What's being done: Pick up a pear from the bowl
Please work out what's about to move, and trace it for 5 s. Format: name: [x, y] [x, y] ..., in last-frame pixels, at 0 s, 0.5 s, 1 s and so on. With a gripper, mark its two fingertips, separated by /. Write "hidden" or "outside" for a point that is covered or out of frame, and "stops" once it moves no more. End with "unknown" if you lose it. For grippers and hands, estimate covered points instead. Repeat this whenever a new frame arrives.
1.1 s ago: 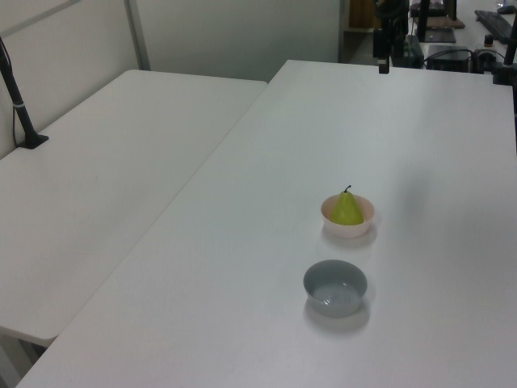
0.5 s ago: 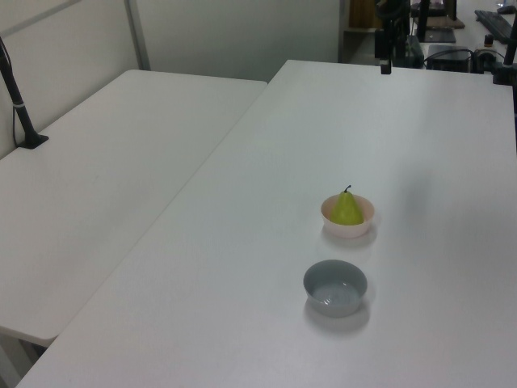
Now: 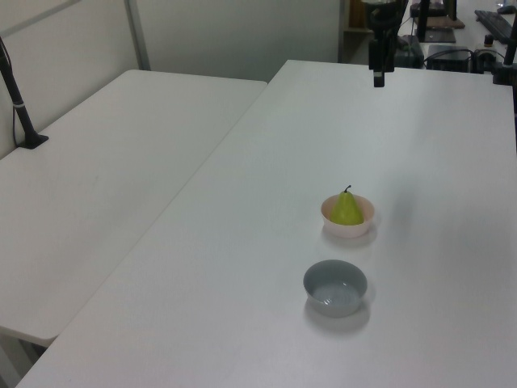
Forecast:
green pear: [347, 210] [347, 210] [347, 210] [347, 210] [346, 209] [342, 193] [344, 152] [357, 112] [371, 94] [364, 120] [362, 143]
gripper: [389, 72]/[380, 86] [364, 97]/[363, 114] [349, 177]/[352, 200] [348, 199]/[352, 224] [348, 203]/[352, 224] [343, 192]/[347, 213] [348, 133]/[351, 152] [361, 104]/[363, 121] [377, 89]/[376, 103] [369, 118]/[369, 133] [368, 142]/[368, 157]

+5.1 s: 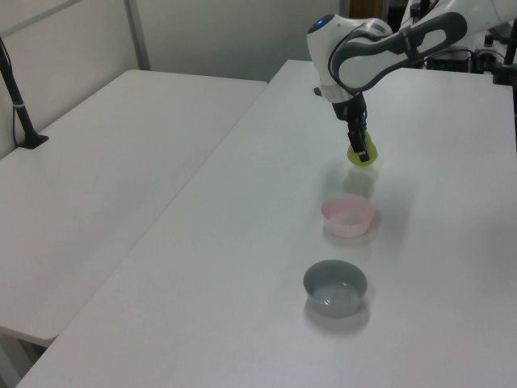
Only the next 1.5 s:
gripper: [366, 146]/[366, 161] [364, 144]/[363, 163] [363, 113]/[361, 131] [383, 68]/[376, 85]

